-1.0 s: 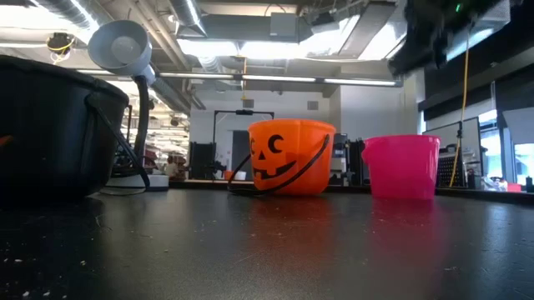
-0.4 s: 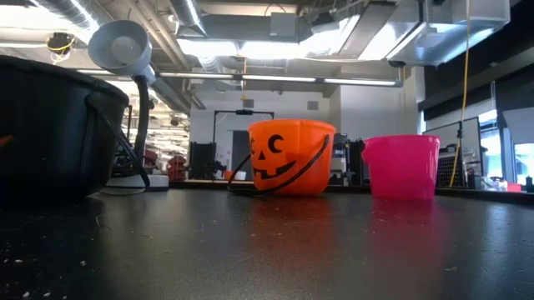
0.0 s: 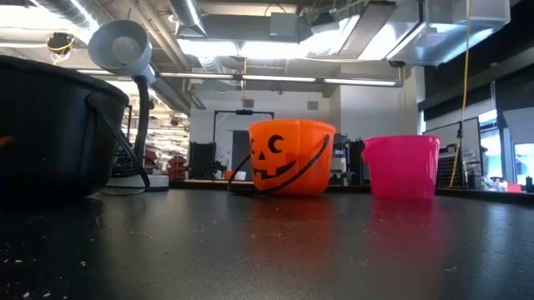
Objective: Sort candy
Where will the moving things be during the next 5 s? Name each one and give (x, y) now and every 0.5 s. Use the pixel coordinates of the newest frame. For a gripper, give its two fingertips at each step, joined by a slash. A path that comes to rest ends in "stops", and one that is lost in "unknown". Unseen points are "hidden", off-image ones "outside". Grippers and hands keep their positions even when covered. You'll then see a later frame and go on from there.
left gripper: outside (133, 25)/(160, 0) (125, 42)/(150, 4) (115, 62)/(136, 9) (111, 58)/(128, 2) stops
right gripper: outside (492, 0)/(494, 9) (470, 13)/(475, 36) (442, 30)/(450, 69) (429, 45)/(446, 83) (425, 57)/(447, 92) (426, 73)/(449, 101) (426, 89)/(451, 111) stops

